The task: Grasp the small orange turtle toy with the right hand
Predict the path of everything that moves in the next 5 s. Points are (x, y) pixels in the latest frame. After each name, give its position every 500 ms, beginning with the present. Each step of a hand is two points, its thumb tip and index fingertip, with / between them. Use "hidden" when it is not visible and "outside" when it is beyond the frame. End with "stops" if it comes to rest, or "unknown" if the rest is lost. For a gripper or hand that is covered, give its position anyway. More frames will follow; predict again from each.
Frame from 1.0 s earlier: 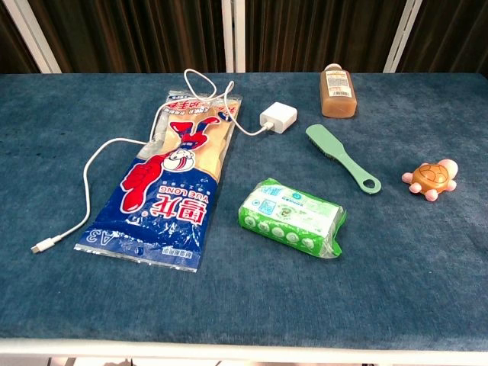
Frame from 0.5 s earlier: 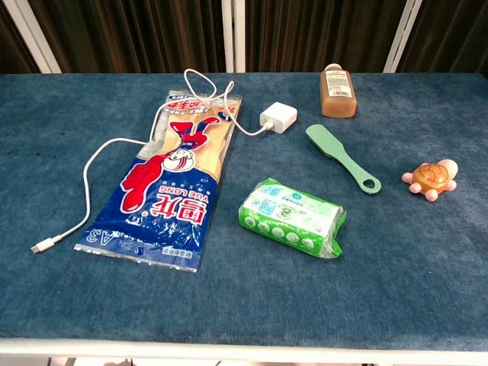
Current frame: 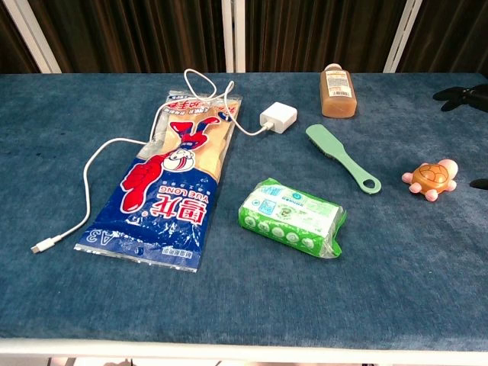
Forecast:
orange turtle toy: (432, 178) (431, 178) (428, 179) (430, 180) (438, 176) (439, 176) (439, 177) (434, 170) (445, 169) (446, 176) (443, 177)
right robot hand: (470, 184)/(434, 97) (442, 180)/(411, 140) (434, 183)/(414, 168) (427, 179)/(412, 170) (444, 176)/(426, 158) (465, 178)/(430, 131) (448, 178)/(432, 160) (438, 170)/(428, 158) (453, 171)/(438, 152) (469, 189)/(430, 126) (449, 188)/(429, 169)

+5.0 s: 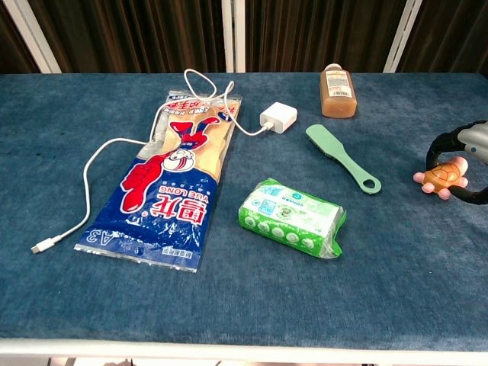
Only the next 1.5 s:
orange turtle toy: (443, 177) (441, 178) (433, 168) (443, 176)
right robot hand: (449, 188)/(429, 169) (439, 182)/(424, 169) (436, 173)/(422, 160) (486, 166)/(452, 102)

